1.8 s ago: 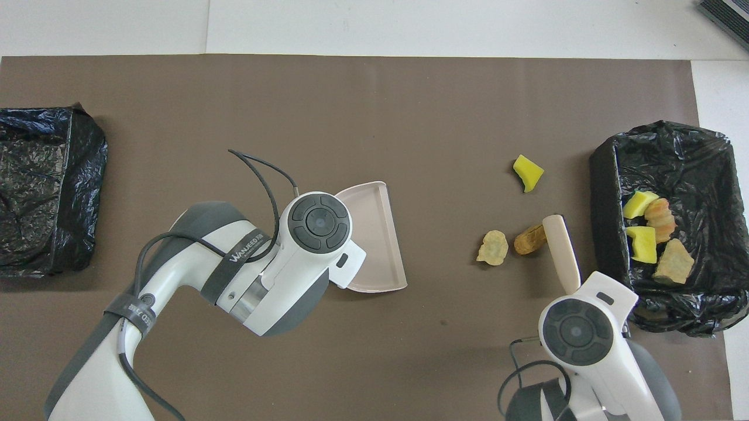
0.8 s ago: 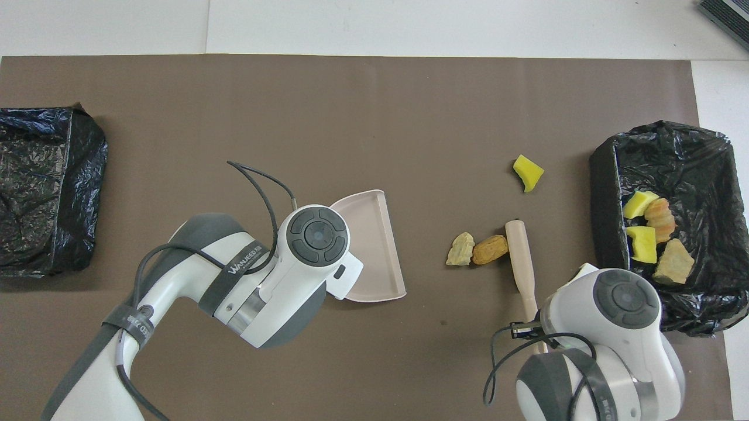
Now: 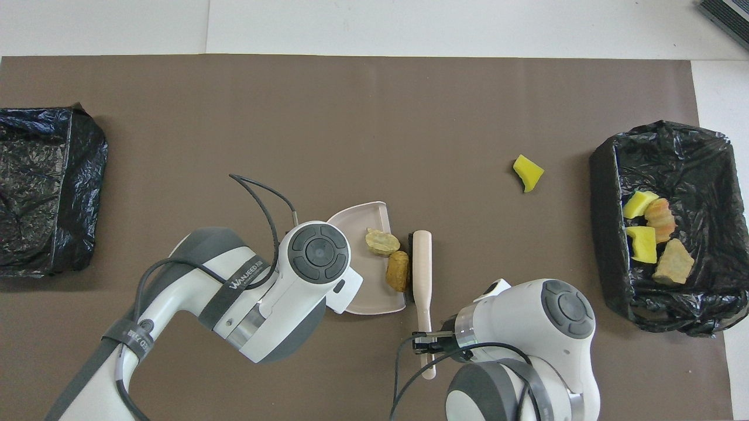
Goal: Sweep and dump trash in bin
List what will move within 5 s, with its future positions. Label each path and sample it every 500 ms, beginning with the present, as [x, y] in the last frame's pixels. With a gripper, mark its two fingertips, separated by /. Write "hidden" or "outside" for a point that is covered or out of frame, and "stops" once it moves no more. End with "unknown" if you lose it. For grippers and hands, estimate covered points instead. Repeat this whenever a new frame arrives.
pale pink dustpan: [355, 261] [351, 257] [348, 247] [349, 213] [349, 211] [350, 217] [350, 226] [343, 236] [338, 235] [226, 204] [117, 183]
beige hand brush: [424, 301] [431, 294] [461, 272] [577, 196] [575, 200] [526, 217] [453, 239] [399, 253] [413, 250] [417, 273] [399, 302]
pale ridged food piece: [382, 242] [369, 234] [359, 221] [355, 187] [356, 185] [356, 192] [350, 200] [333, 209] [328, 207] [219, 173] [111, 150]
brown nugget: [398, 270] [381, 267] [367, 258] [370, 222] [370, 219] [371, 226] [364, 241] [345, 255] [338, 254] [228, 229] [122, 213]
yellow sponge wedge: [528, 173] [528, 173] [528, 173] [528, 173] [528, 173] [491, 176] [418, 199] [359, 215] [354, 213] [248, 185] [144, 164]
robot's left gripper: [298, 277]/[295, 263] [296, 275]/[293, 261] [287, 264]/[282, 249] [297, 240]/[291, 227] [299, 241]/[293, 228] [298, 250]/[293, 237] [296, 258]/[291, 244] [286, 252]/[283, 238] [271, 243]/[270, 228] [179, 212]/[179, 195] [2, 200]/outside
robot's right gripper: [433, 348]/[421, 348] [406, 339]/[394, 339] [503, 314]/[489, 317] [606, 230]/[593, 235] [588, 235]/[576, 238] [514, 259]/[503, 262] [434, 291]/[424, 295] [412, 298]/[401, 302] [459, 282]/[448, 287] [482, 297]/[469, 300] [392, 366]/[378, 367]

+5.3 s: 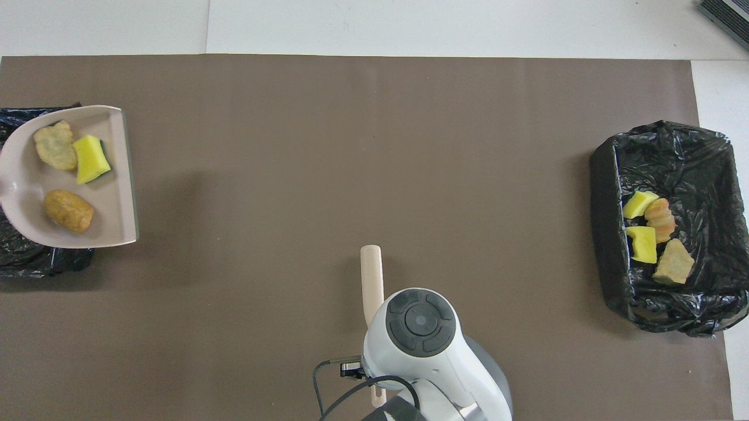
pale pink dustpan: [61, 178] hidden hidden hidden [47, 154] [116, 144] [285, 142] [325, 157] [351, 158] stops
pale ridged food piece: [55, 145] hidden [37, 170] [50, 175] hidden [54, 177] [54, 177] [54, 177] [54, 177] [54, 177] hidden
brown nugget: [68, 210] hidden [8, 216] [14, 214] [15, 213] [15, 213] [15, 213] [15, 213] [15, 213] [15, 213] hidden
yellow sponge wedge: [90, 159] hidden [13, 182] [8, 176] hidden hidden [6, 174] [6, 174] [6, 174] [6, 174] hidden
robot's left gripper: outside outside outside outside outside [132, 178]/[121, 165] [276, 195]/[261, 191] [355, 213]/[340, 212] [359, 202]/[340, 202] [324, 182]/[276, 186] [185, 213]/[129, 208]
robot's right gripper: [381, 380]/[367, 381] [377, 368]/[364, 368] [374, 367]/[362, 368] [381, 366]/[355, 368] [419, 314]/[374, 316] [516, 230]/[471, 230] [635, 194]/[584, 190] outside/[693, 224] stops

